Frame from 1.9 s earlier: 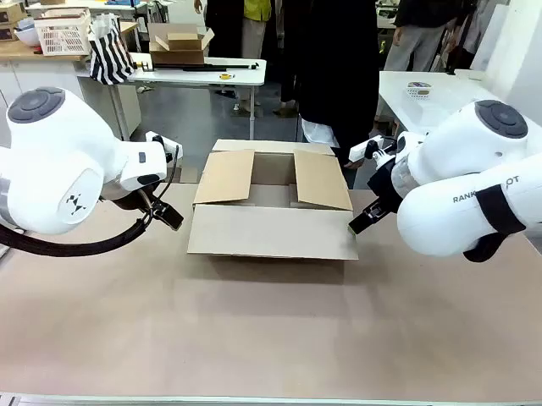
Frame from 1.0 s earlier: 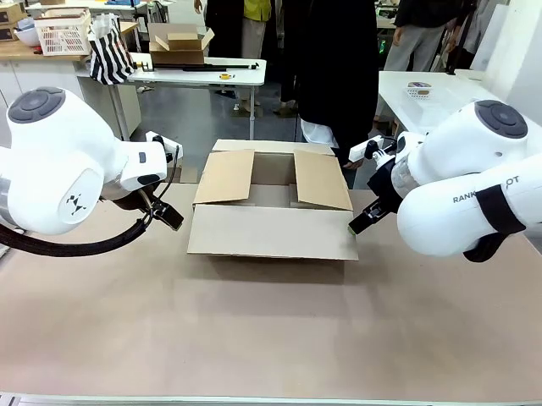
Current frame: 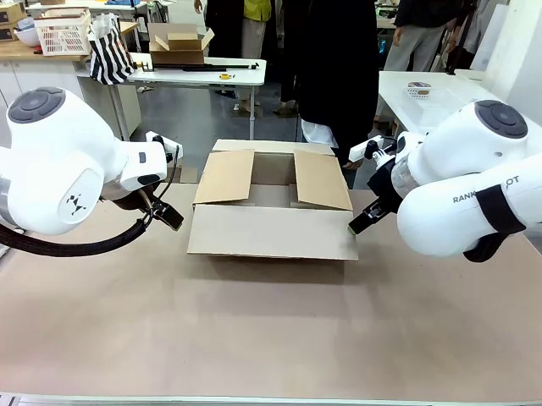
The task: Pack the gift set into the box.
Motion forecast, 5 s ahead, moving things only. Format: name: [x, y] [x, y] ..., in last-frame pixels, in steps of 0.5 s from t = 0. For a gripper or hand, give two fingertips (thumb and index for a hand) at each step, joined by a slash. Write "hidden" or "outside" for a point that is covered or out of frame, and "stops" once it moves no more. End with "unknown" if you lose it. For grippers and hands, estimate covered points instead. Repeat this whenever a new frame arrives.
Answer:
gray CAMPUS pouch: hidden hidden hidden hidden [506, 139] hidden hidden hidden [481, 98] hidden hidden
hand on the left: [354, 163]/[346, 167] [356, 162]/[346, 167] [362, 159]/[353, 164] [369, 155]/[359, 161] [375, 151]/[366, 157] outside outside outside outside outside outside
hand on the right: outside outside outside outside outside outside [504, 124]/[511, 127] [506, 118]/[514, 122] [492, 90]/[498, 93] [473, 92]/[479, 94] [453, 102]/[459, 103]
robot's left gripper: [177, 226]/[148, 208] [173, 221]/[143, 203] [139, 154]/[102, 140] [146, 154]/[111, 144] [113, 131]/[116, 156] [118, 114]/[128, 157] [99, 99]/[116, 146] [102, 101]/[117, 148] [102, 101]/[117, 147] [192, 110]/[177, 147] [281, 151]/[244, 160]
robot's right gripper: [379, 211]/[352, 229] [378, 207]/[351, 225] [411, 170]/[376, 185] [416, 161]/[380, 172] [427, 113]/[415, 97] [417, 150]/[437, 130] [408, 144]/[427, 124] [414, 149]/[430, 129] [418, 163]/[423, 137] [414, 172]/[420, 146] [414, 172]/[420, 145]

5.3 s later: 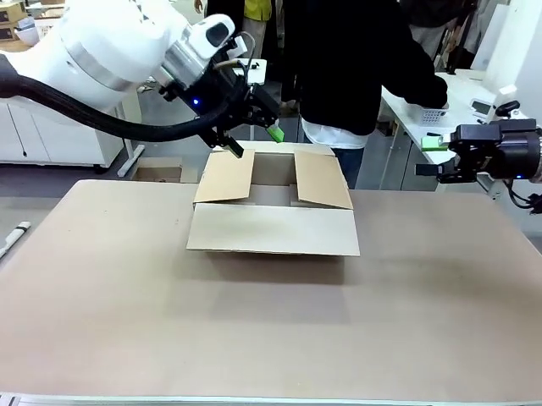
hand on the left: outside outside outside outside outside outside outside outside [362, 164]/[352, 169] [350, 164]/[342, 170] outside
hand on the right: [441, 108]/[447, 109] [443, 122]/[451, 122] [445, 135]/[456, 134] [450, 116]/[457, 113] [454, 105]/[459, 101] [455, 106]/[460, 105] [454, 104]/[459, 102] [428, 91]/[433, 88] [427, 83]/[435, 83] [479, 91]/[492, 90] [470, 100]/[484, 96]
robot's left gripper: [280, 140]/[244, 153] [248, 159]/[207, 159] [255, 168]/[215, 159] [279, 183]/[245, 175] [267, 185]/[235, 174] [253, 186]/[222, 171] [238, 173]/[206, 157] [212, 158]/[177, 144] [204, 151]/[166, 148] [192, 144]/[155, 153] [187, 157]/[154, 172]

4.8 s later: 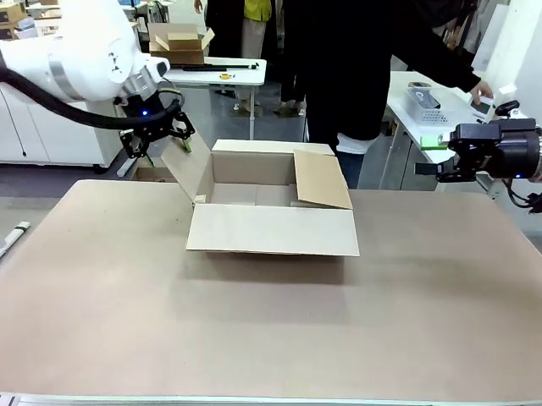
brown cardboard box: [273, 206] [273, 206] [273, 206] [273, 206] [273, 206] [273, 206] [273, 206] [273, 206] [276, 206] [288, 207] [292, 208]
white plastic basket: [425, 107] [426, 107] [428, 107] [429, 108] [431, 108] [432, 108] stops
gray CAMPUS pouch: [425, 101] [425, 101] [425, 101] hidden hidden hidden hidden hidden hidden hidden [438, 103]
white rectangular device: [483, 108] hidden hidden hidden hidden hidden hidden hidden hidden hidden [423, 101]
yellow and black highlighter: hidden hidden [491, 127] [491, 127] [491, 127] [491, 127] hidden hidden hidden [433, 121] [433, 121]
hand on the right: [477, 103]/[491, 100] [459, 94]/[473, 91] [442, 85]/[454, 83] [458, 97]/[469, 95] [474, 108]/[484, 106] [486, 118]/[495, 116] outside outside outside [436, 106]/[445, 105] outside
robot's right gripper: [414, 171]/[420, 145] [414, 171]/[420, 145] [417, 146]/[406, 116] [403, 112]/[364, 97] [352, 133]/[317, 129] [348, 136]/[311, 133] [316, 158]/[279, 158] [319, 180]/[284, 184] [334, 175]/[299, 178] [361, 171]/[325, 175] [381, 165]/[342, 166]

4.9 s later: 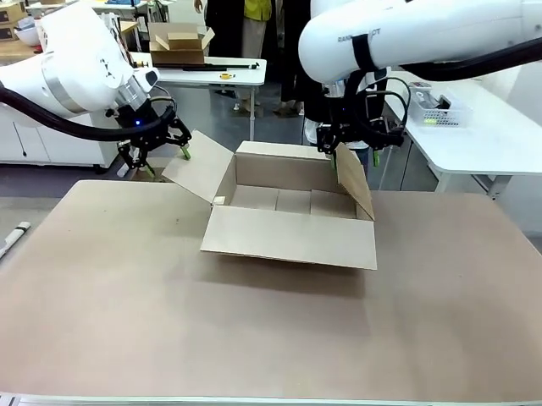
white plastic basket: [436, 108] [436, 108] hidden hidden hidden hidden [365, 108] [332, 111] [308, 129] [298, 172] [293, 193]
gray CAMPUS pouch: [438, 103] [438, 103] hidden hidden hidden hidden [363, 100] [334, 102] [313, 121] [305, 166] [301, 189]
white rectangular device: [423, 101] [423, 101] hidden hidden hidden hidden [372, 113] [336, 116] [310, 136] [299, 183] [294, 208]
yellow and black highlighter: [433, 121] [433, 121] hidden hidden hidden hidden hidden hidden [266, 131] [252, 172] [246, 195]
hand on the left: outside outside outside outside outside outside [331, 100]/[329, 114] [288, 98]/[284, 115] [257, 114]/[252, 130] [245, 158]/[237, 166] [241, 182]/[230, 189]
hand on the right: outside outside outside [420, 85]/[428, 88] [413, 89]/[421, 91] [406, 92]/[414, 95] [393, 95]/[401, 100] [371, 98]/[380, 106] [356, 117]/[366, 127] [350, 160]/[363, 170] [340, 180]/[360, 194]
robot's right gripper: [376, 165]/[338, 167] [404, 174]/[363, 170] [411, 192]/[373, 177] [423, 200]/[388, 179] stops

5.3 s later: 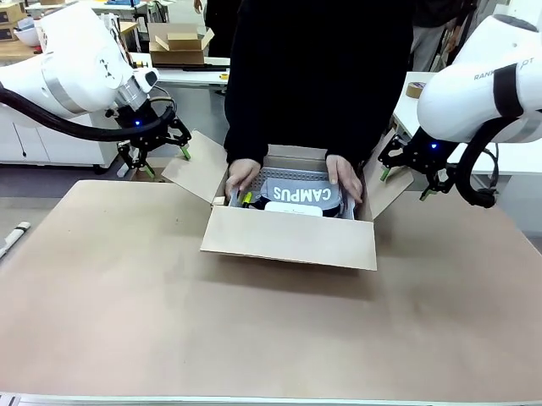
hand on the left: [241, 189]/[229, 197] outside outside outside outside outside outside [211, 157]/[201, 166] [223, 156]/[209, 166] [238, 155]/[220, 166] [237, 165]/[220, 183]
hand on the right: [334, 183]/[358, 200] outside outside outside outside [370, 185]/[376, 190] [372, 179]/[378, 186] [380, 165]/[391, 176] [371, 162]/[383, 174] [357, 162]/[371, 174] [336, 161]/[352, 175]
robot's left gripper: [188, 157]/[154, 173] [188, 157]/[154, 173] [188, 157]/[154, 173] [188, 157]/[154, 173] [190, 130]/[156, 152] [122, 103]/[102, 146] [124, 92]/[105, 136] stops
robot's right gripper: [421, 199]/[385, 179] [421, 199]/[385, 179] [421, 199]/[385, 179] [421, 199]/[385, 179] [438, 182]/[401, 159] [473, 152]/[461, 108] [475, 157]/[473, 111] [483, 154]/[477, 108] stops

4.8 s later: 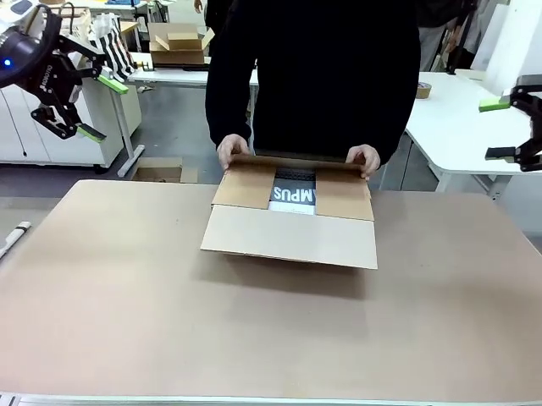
brown cardboard box: [292, 208] [292, 208] [292, 208] [292, 208] [290, 213] [287, 213] [284, 224] [284, 244] stops
hand on the left: [247, 155]/[227, 167] [223, 181]/[211, 207] [213, 164]/[229, 174] [257, 186]/[241, 201] [266, 188]/[231, 210] [261, 170]/[235, 179] [260, 171]/[241, 176] [257, 187]/[236, 193] stops
hand on the right: [349, 162]/[364, 173] [316, 159]/[333, 177] [318, 157]/[329, 176] [310, 158]/[326, 178] [322, 177]/[335, 185] [315, 170]/[333, 179] [310, 175]/[332, 184] [309, 190]/[333, 199] stops
robot's left gripper: [124, 94]/[104, 138] [124, 94]/[104, 138] [124, 94]/[104, 138] [124, 94]/[104, 138] [124, 94]/[104, 138] [124, 94]/[104, 138] [124, 94]/[104, 138] [124, 94]/[104, 138] [176, 114]/[164, 140] [176, 115]/[164, 142] [208, 119]/[205, 125]
robot's right gripper: [484, 155]/[479, 109] [484, 155]/[479, 109] [484, 154]/[479, 109] [484, 154]/[479, 108] [484, 154]/[479, 109] [484, 154]/[479, 109] [484, 154]/[479, 109] [485, 155]/[480, 109] [448, 107]/[426, 85] [451, 109]/[430, 86] [380, 133]/[363, 143]

